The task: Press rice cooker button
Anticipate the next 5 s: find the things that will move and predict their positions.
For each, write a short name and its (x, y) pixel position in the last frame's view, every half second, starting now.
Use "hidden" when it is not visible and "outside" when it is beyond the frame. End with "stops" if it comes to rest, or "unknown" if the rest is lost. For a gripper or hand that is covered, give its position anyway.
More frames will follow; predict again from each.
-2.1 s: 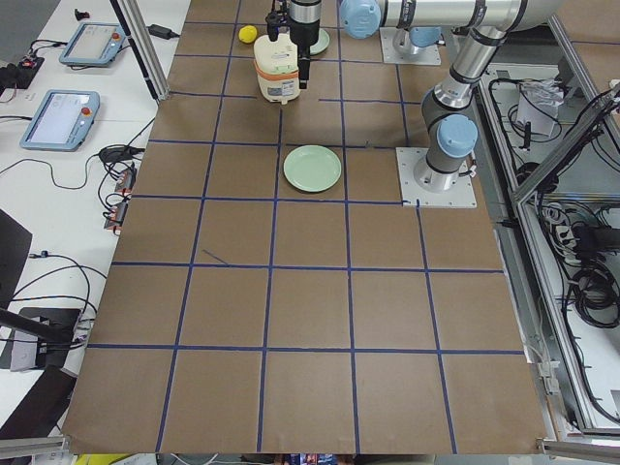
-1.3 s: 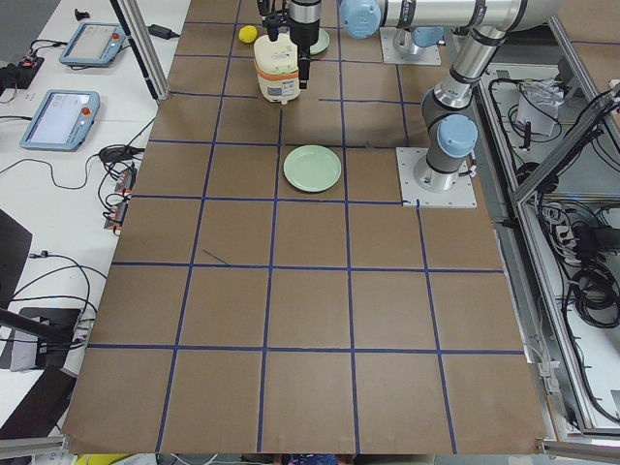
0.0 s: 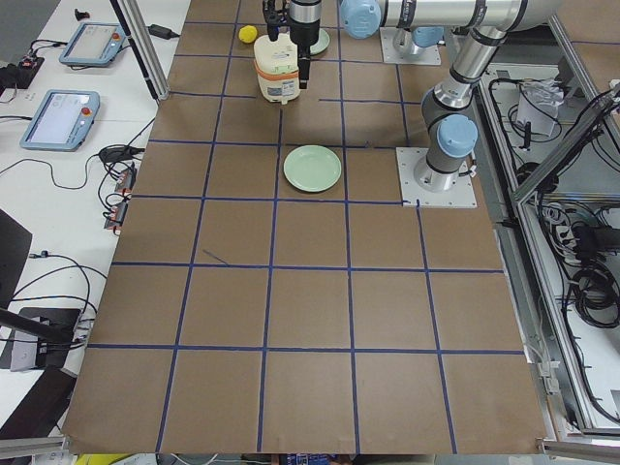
white rice cooker lid: (276, 51) (276, 51) (276, 51) (276, 51) (276, 51) (276, 47) (275, 39) stops

